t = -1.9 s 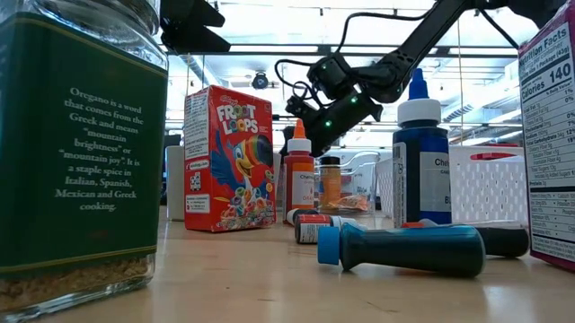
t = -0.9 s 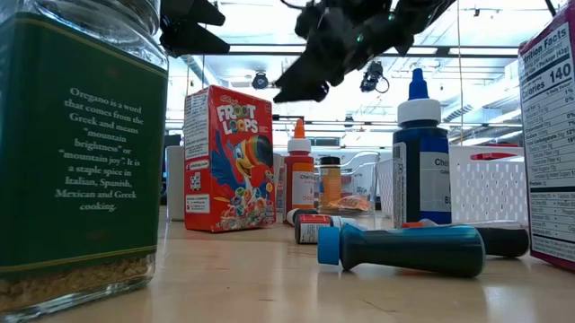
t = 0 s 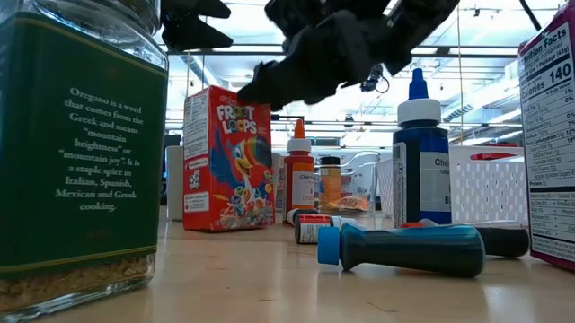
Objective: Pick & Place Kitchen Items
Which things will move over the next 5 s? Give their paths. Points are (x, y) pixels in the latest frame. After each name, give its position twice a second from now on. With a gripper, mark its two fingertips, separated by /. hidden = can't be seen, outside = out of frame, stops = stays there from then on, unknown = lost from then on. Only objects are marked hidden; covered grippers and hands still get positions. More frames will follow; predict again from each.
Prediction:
red Froot Loops box: (228, 159) (220, 210) stops
orange food coloring bottle: (299, 175) (299, 175) (299, 175) (299, 175) (300, 175) (300, 174) (300, 167) (287, 132) (251, 97) (248, 142) (246, 179)
robot's left gripper: (233, 42)/(230, 14) (233, 42)/(230, 14) (233, 42)/(230, 13) (233, 42)/(230, 13) (233, 42)/(230, 13) (233, 42)/(230, 12) (233, 42)/(230, 12) (233, 42)/(230, 12) (237, 31)/outside (239, 25)/outside (239, 26)/outside
robot's right gripper: (245, 100)/(225, 112) (251, 131)/(235, 138) (257, 120)/(234, 127) (266, 95)/(262, 97) (296, 136)/(295, 139) (292, 139)/(294, 143) (293, 120)/(293, 121) (293, 116)/(294, 117) (254, 75)/(256, 76) (253, 144)/(255, 145) (246, 143)/(253, 142)

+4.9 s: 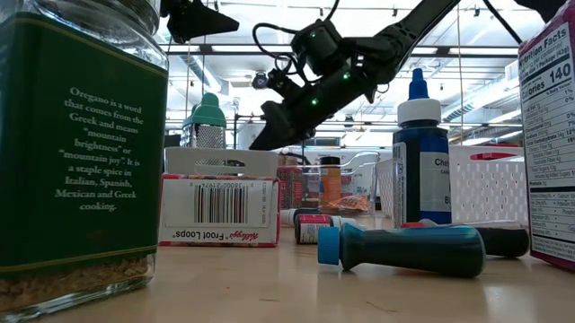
black food coloring bottle: hidden hidden hidden hidden hidden hidden (189, 102) (228, 111) (226, 164) (230, 180) (233, 182)
white bin with handle slot: (222, 186) (221, 186) (221, 186) (221, 186) (221, 186) (221, 186) (221, 186) (221, 186) (217, 186) (211, 187) (208, 187)
robot's left gripper: (239, 26)/outside (225, 51)/(212, 16) (204, 59)/(171, 2) (195, 118)/(172, 97) (161, 139)/(142, 115) (145, 169)/(130, 162) (202, 96)/(197, 81) (224, 117)/(236, 114) (226, 175)/(240, 177) (231, 171)/(247, 174) (231, 168)/(247, 173)
robot's right gripper: (249, 150)/(255, 150) (252, 96)/(260, 98) (292, 46)/(294, 52) (340, 19)/(337, 31) (373, 36)/(374, 43) (376, 34)/(376, 42) (375, 31)/(375, 40) (375, 32)/(375, 41) (376, 33)/(376, 42) (375, 40)/(375, 48) (374, 42)/(375, 49)

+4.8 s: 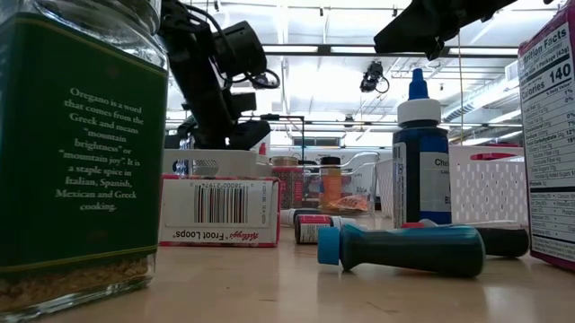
blue food coloring bottle: (421, 159) (421, 159) (421, 159) (421, 159) (408, 154) (385, 145) (362, 137) (322, 116) (293, 91) (289, 86) (282, 93)
robot's left gripper: (231, 169)/(246, 173) (230, 157)/(248, 161) (242, 89)/(254, 79) outside outside outside outside (272, 44)/(278, 24) (300, 78)/(318, 61) (304, 73)/(315, 63) (291, 82)/(304, 77)
robot's right gripper: (374, 42)/(375, 49) (374, 42)/(375, 51) (377, 55)/(378, 64) (375, 64)/(365, 79) (423, 64)/(375, 93) (401, 97)/(382, 108) (361, 72)/(354, 75) (302, 48)/(300, 50) (297, 40)/(295, 42) (294, 33)/(291, 36) (305, 28)/(305, 30)

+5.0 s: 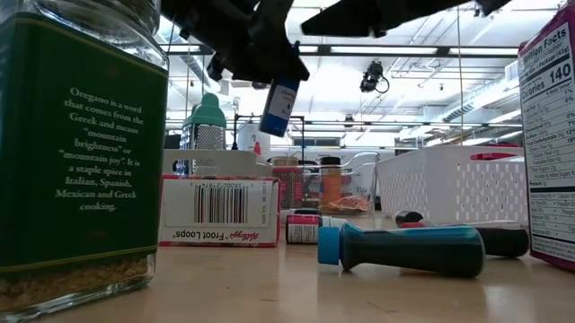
blue food coloring bottle: (282, 93) (230, 104) (206, 146) (199, 181) (203, 182) stops
robot's left gripper: (291, 82)/(304, 77) (227, 83)/(241, 82) (219, 146)/(235, 146) (214, 156)/(235, 156) (213, 148)/(237, 149) (223, 145)/(236, 145) (211, 159)/(212, 159) (204, 184)/(204, 184) (204, 185)/(205, 185) (220, 179)/(220, 179) (224, 132)/(225, 132)
robot's right gripper: (305, 28)/(305, 30) (338, 45)/(340, 42) (337, 44)/(337, 43) (340, 51)/(340, 50) (340, 51)/(340, 49) (340, 51)/(340, 49) (340, 45)/(337, 45) stops

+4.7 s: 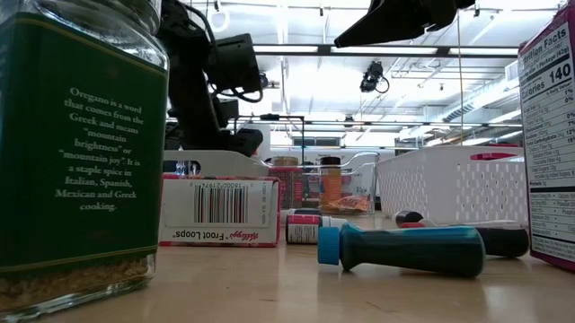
purple Raisin Bran box: (555, 144) (555, 144) (555, 144) (555, 144) (555, 144) (556, 143) (557, 142) (555, 142) (554, 141) (543, 108) (526, 54)
robot's left gripper: (219, 177)/(220, 178) (224, 77)/(225, 76) outside outside outside (314, 7)/outside (317, 11)/(318, 1) stops
robot's right gripper: (340, 42)/(336, 44) (349, 23)/(336, 30) outside outside (452, 23)/(407, 64) (521, 56)/(470, 99) outside/(453, 37) (569, 27)/(516, 78) outside/(521, 92) (566, 70)/(556, 77) outside

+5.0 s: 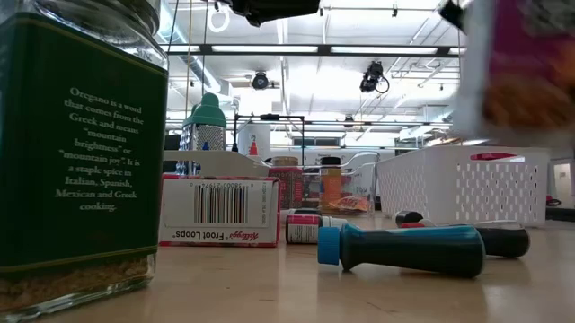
purple Raisin Bran box: (526, 54) (459, 87) (438, 154) (440, 178) (432, 180) stops
white perforated basket: (462, 186) (462, 186) (462, 186) (453, 187) (445, 187) stops
robot's right gripper: outside (442, 51)/(442, 51) (422, 120)/(422, 120) (425, 147)/(424, 147) (417, 148)/(415, 149) (412, 148)/(411, 144) (414, 124)/(412, 123) (473, 62)/(455, 79) outside outside outside

